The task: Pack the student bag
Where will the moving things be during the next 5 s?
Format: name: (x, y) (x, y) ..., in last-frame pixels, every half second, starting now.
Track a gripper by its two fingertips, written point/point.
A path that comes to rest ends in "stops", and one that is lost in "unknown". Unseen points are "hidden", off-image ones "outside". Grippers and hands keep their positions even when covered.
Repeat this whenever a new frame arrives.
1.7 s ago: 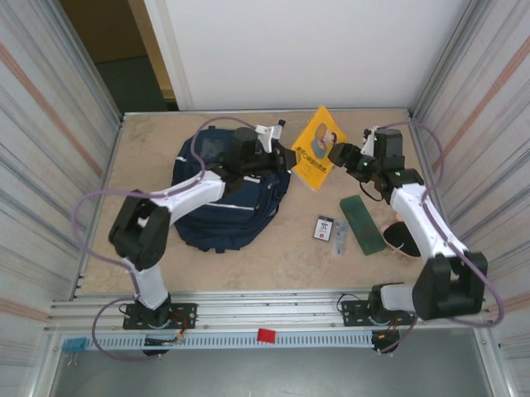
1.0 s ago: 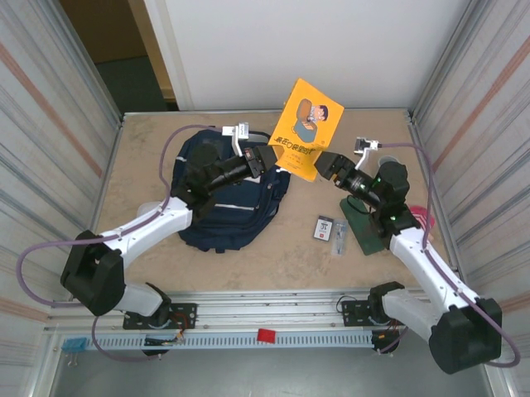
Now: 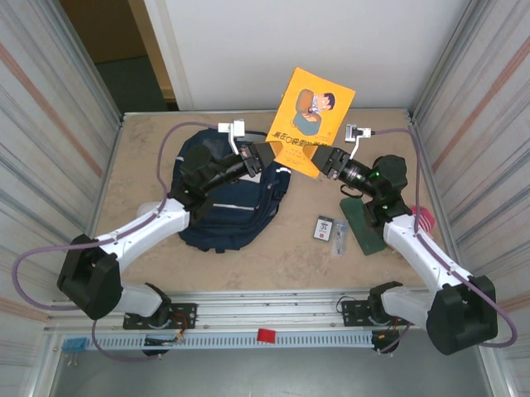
yellow book: (311, 122) (300, 147) (283, 193) (275, 207) (281, 194) (294, 175) (316, 161) (319, 174) (319, 181) (320, 181) (342, 186)
robot's left gripper: (281, 145)/(282, 146) (251, 156)/(266, 168) (238, 174)/(249, 207) (253, 198)/(254, 218) (251, 195)/(251, 199) (257, 189)/(257, 193) (242, 172)/(249, 195) (228, 196)/(233, 222) (230, 195)/(234, 221) (228, 198)/(232, 222) (238, 193)/(239, 193)
robot's right gripper: (306, 147)/(306, 147) (308, 159)/(311, 158) (308, 209)/(309, 205) (299, 217)/(299, 212) (314, 194)/(323, 179) (302, 196)/(305, 184) (325, 176)/(326, 174) (333, 184)/(335, 185) (325, 189)/(328, 190) (327, 189)/(330, 189) (350, 191)/(353, 193)

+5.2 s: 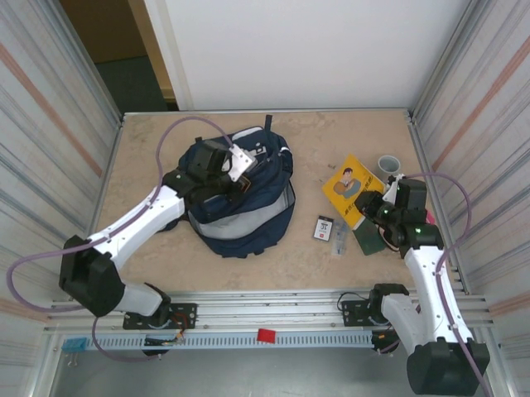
yellow book: (354, 190) (314, 200) (278, 200) hidden hidden (253, 176) hidden hidden hidden hidden hidden
navy blue backpack: (238, 191) (242, 190) (245, 189) (247, 189) (247, 189) (248, 189) (251, 190) (253, 193) (253, 194) (253, 192) (252, 182)
robot's left gripper: (247, 181)/(248, 182) (251, 159)/(251, 159) (257, 157)/(257, 158) (256, 152)/(257, 152) (259, 151)/(259, 151) (255, 148)/(256, 148) (256, 159)/(256, 159) (271, 196)/(276, 201) (227, 181)/(244, 184) (206, 194)/(223, 192) (200, 198)/(215, 196)
robot's right gripper: (357, 197)/(360, 199) (319, 206)/(321, 208) (285, 208)/(286, 210) (257, 196)/(259, 199) (251, 179)/(253, 182) (260, 182)/(268, 196) (275, 187)/(287, 198) (293, 204)/(309, 205) (261, 235)/(275, 213) (263, 246)/(265, 233) (279, 206)/(279, 206)

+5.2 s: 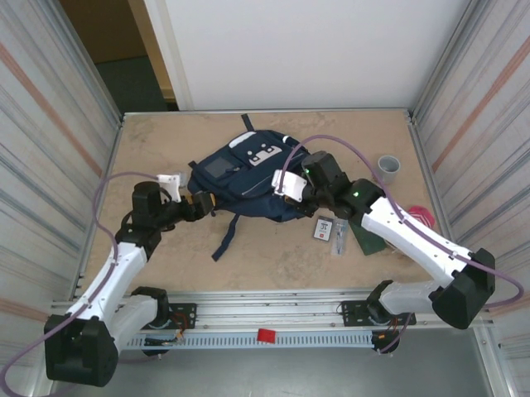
navy blue backpack: (251, 176) (254, 174) (255, 173) (253, 174) (243, 176) (231, 182) (247, 182) stops
robot's left gripper: (200, 197)/(214, 197) (213, 211)/(225, 213) (222, 207)/(226, 209) (233, 212)/(234, 212) (246, 220)/(247, 221) (257, 225)/(258, 226) (249, 225)/(249, 226) (250, 231)/(251, 231) (249, 233)/(250, 234) (257, 241)/(257, 242) (256, 224)/(266, 242)
robot's right gripper: (287, 192)/(287, 192) (292, 183)/(292, 183) (291, 180)/(291, 180) (290, 179)/(290, 178) (278, 189)/(278, 189) (273, 201)/(273, 201) (269, 218)/(269, 218) (256, 227)/(270, 218) (268, 225)/(283, 236) (268, 227)/(270, 230) (282, 213)/(283, 214)

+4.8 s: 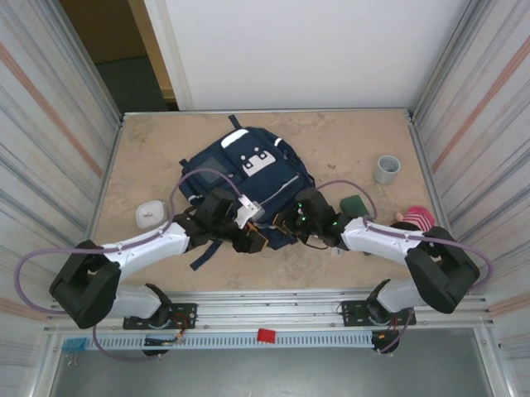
robot's left gripper: (261, 235)/(268, 243) (247, 210)/(256, 234) (259, 218)/(260, 222) (262, 236)/(262, 237) (261, 237)/(262, 237) (261, 236)/(262, 237) stops
robot's right gripper: (275, 222)/(276, 224) (296, 206)/(297, 206) (295, 203)/(296, 204) (296, 213)/(309, 215) (269, 218)/(281, 213) (273, 225)/(284, 218) (278, 221)/(279, 220) (279, 227)/(286, 223) (280, 229)/(292, 230) (274, 229)/(285, 230) (285, 225)/(287, 225)

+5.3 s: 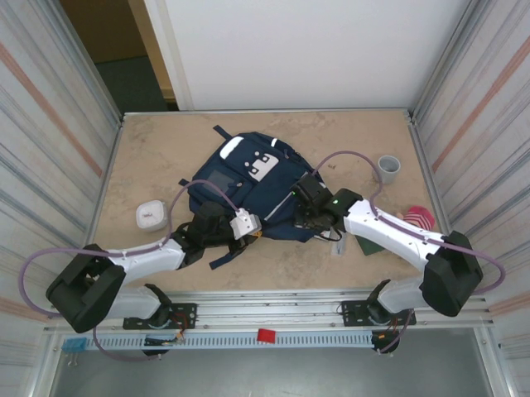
navy blue backpack: (255, 189) (255, 189) (255, 189) (252, 187) (247, 188) (243, 189) (243, 189) (242, 189) (240, 191) (238, 195) (237, 195)
robot's left gripper: (262, 232)/(262, 232) (261, 233)/(262, 233) (261, 232)/(261, 233) (260, 230)/(260, 230) (230, 214)/(239, 225) (239, 214)/(250, 235) (251, 215)/(260, 236) (263, 230)/(264, 231) (254, 229)/(254, 230) (260, 218)/(266, 239) (271, 227)/(271, 229)
robot's right gripper: (301, 218)/(302, 219) (298, 218)/(308, 219) (302, 217)/(303, 217) (316, 215)/(317, 215) (280, 228)/(281, 228) (272, 228)/(273, 228) (272, 228)/(272, 228) (277, 225)/(278, 225) (301, 214)/(302, 214) (287, 226)/(287, 226) (290, 222)/(290, 222)

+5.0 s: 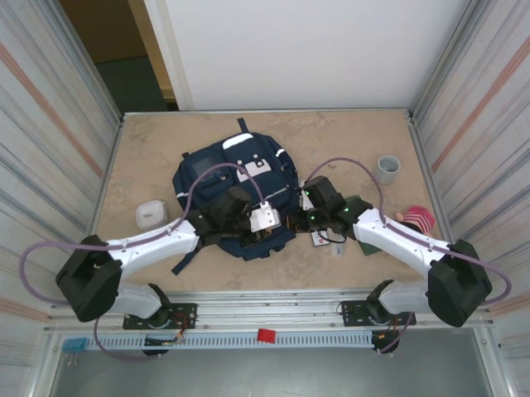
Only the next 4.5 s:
navy blue backpack: (237, 195) (236, 205) (235, 207) (235, 208) (234, 209) (234, 209) (234, 209) (237, 212) (237, 216) (238, 219)
robot's left gripper: (271, 228)/(271, 229) (251, 233)/(252, 246) (262, 218)/(269, 241) (269, 235)/(269, 235) (265, 239)/(265, 239) (264, 239)/(264, 240) (263, 240)/(263, 240) (262, 241)/(262, 241) (257, 245)/(257, 248) (248, 213)/(259, 237)
robot's right gripper: (290, 221)/(291, 221) (288, 226)/(288, 226) (279, 232)/(280, 232) (282, 229)/(282, 229) (272, 229)/(276, 229) (272, 229)/(275, 229) (275, 229)/(276, 229) (295, 209)/(295, 209) (306, 194)/(306, 194) (288, 199)/(302, 202)

